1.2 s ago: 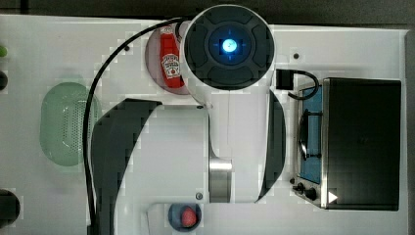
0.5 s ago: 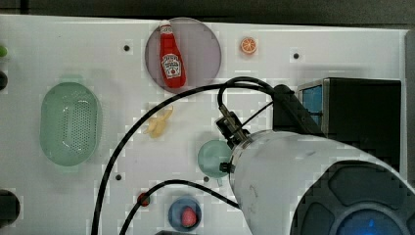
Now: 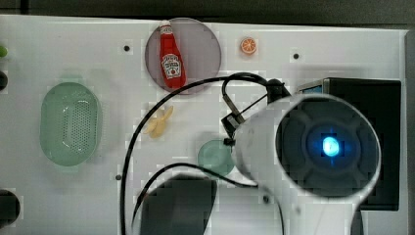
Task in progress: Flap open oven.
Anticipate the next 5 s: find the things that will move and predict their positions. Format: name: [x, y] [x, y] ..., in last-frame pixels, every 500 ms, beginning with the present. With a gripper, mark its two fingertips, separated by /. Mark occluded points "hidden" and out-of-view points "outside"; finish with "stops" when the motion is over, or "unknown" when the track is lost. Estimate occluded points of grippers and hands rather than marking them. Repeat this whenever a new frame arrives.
blue oven door with black handle: [311, 133] [311, 133] [311, 133] [311, 133] [311, 133] [310, 133] [301, 133] [284, 132] [276, 132] stops
gripper: [249, 156]/[240, 143] [273, 166]/[264, 155] [307, 162]/[297, 155] [325, 147]/[313, 144] [323, 144]/[312, 142] [320, 142]/[309, 140] [309, 137]/[298, 137] [280, 131]/[271, 131] [254, 134]/[246, 135] [246, 129]/[239, 129] [232, 108]/[223, 103]

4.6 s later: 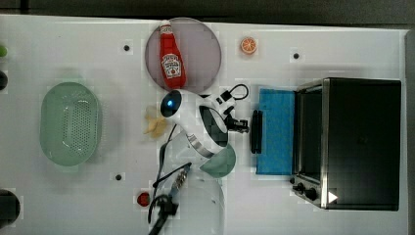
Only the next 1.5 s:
gripper: [244, 128]/[237, 128] [231, 103]/[222, 97] [241, 115]/[231, 106] [246, 145]/[237, 135]

